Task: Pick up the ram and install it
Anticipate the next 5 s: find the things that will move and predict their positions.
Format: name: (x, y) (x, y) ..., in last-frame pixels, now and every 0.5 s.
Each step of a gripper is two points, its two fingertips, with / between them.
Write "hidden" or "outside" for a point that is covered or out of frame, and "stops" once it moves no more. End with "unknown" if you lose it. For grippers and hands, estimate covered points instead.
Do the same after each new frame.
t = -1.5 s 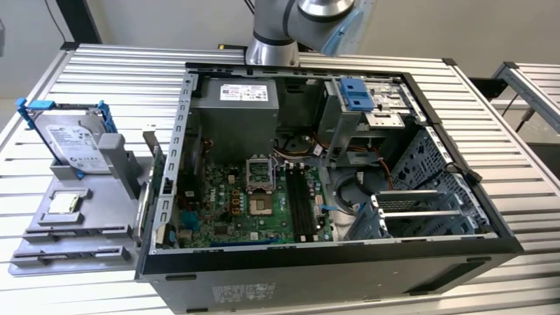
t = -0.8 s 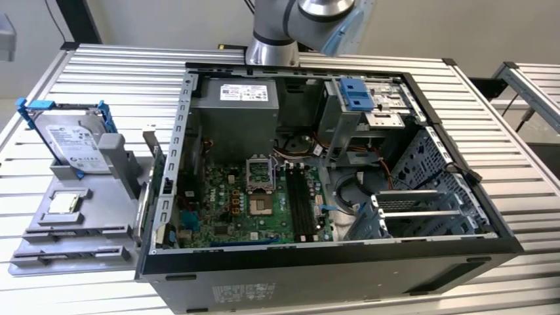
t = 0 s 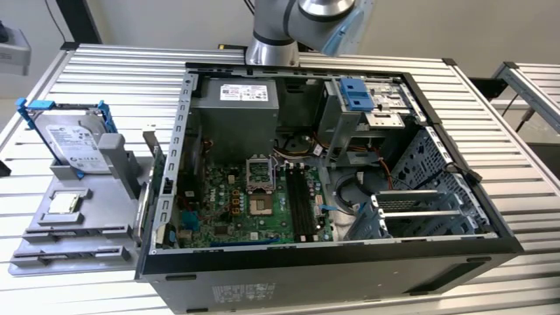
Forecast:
black robot gripper: (9, 173)/(0, 206) (12, 176)/(0, 208) (14, 179)/(0, 211) (18, 183)/(3, 216) (21, 187)/(6, 220) (24, 192)/(9, 224) (27, 195)/(13, 228) (31, 199)/(18, 231) (35, 203)/(23, 234) (38, 206)/(27, 237) (41, 209)/(31, 240)

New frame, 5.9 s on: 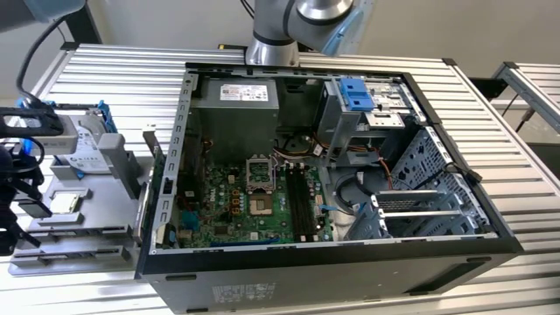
black robot gripper: (47, 215)/(38, 245) (50, 218)/(41, 248) (53, 221)/(45, 251) (56, 224)/(48, 253) (59, 227)/(52, 256) (62, 230)/(55, 259) (65, 233)/(58, 262) (68, 236)/(61, 264) stops

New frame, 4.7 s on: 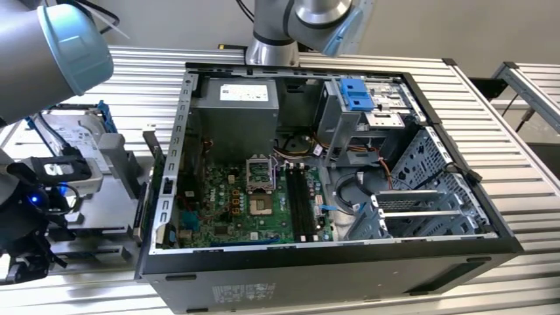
black robot gripper: (71, 239)/(65, 267) (71, 239)/(65, 267) (71, 239)/(64, 267) (71, 240)/(64, 268) (71, 240)/(64, 268) (70, 243)/(65, 265) (69, 250)/(67, 258) stops

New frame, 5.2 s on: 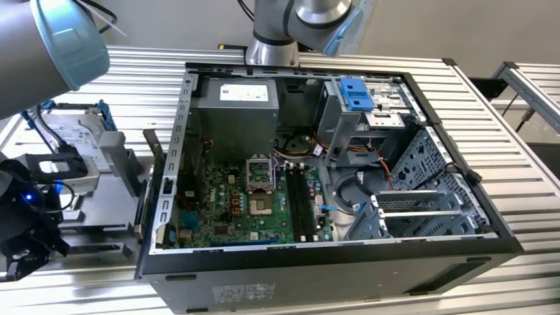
RAM stick: (67, 250) (65, 249) (63, 247) (59, 242) (55, 238) (48, 232) (39, 222) (30, 212) (21, 202) (13, 194) (6, 185)
black robot gripper: (66, 249)/(65, 255) (65, 247)/(63, 253) (62, 245)/(60, 251) (57, 241)/(55, 247) (53, 236)/(50, 242) (44, 230)/(42, 236) (34, 221)/(32, 228) (22, 212)/(19, 218) (11, 202)/(7, 208) (2, 193)/(1, 199) outside

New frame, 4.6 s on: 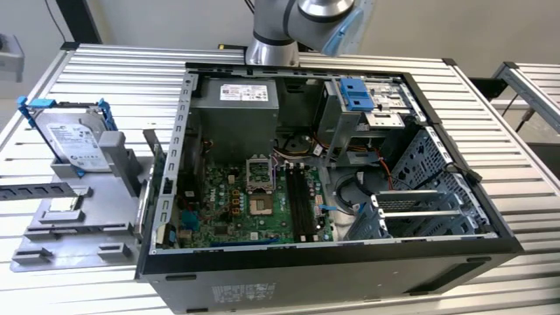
RAM stick: (11, 192) (5, 184) (2, 176) (0, 169) (3, 168) (7, 168) (10, 167) (28, 167) (45, 166) (63, 166) (80, 166)
black robot gripper: (0, 191)/(0, 197) outside outside outside outside outside outside outside outside outside (77, 164)/(73, 171)

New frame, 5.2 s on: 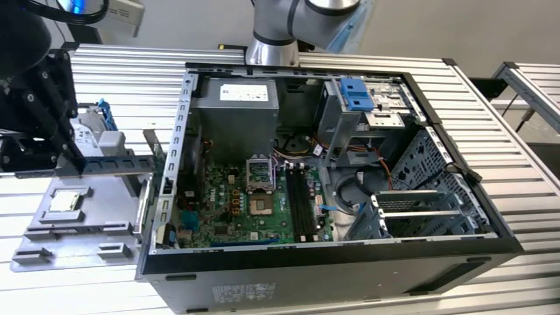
RAM stick: (87, 165) (107, 165) (126, 165) (145, 165) (164, 164) (183, 164) (203, 163) (222, 163) (238, 162) (255, 162) (270, 161)
black robot gripper: (77, 164)/(73, 171) (96, 163)/(91, 171) (114, 163)/(110, 170) (133, 162)/(128, 170) (152, 161)/(148, 169) (171, 161)/(168, 168) (191, 160)/(188, 167) (211, 160)/(208, 167) (231, 159)/(229, 166) (255, 158)/(254, 165) (276, 157)/(277, 164)

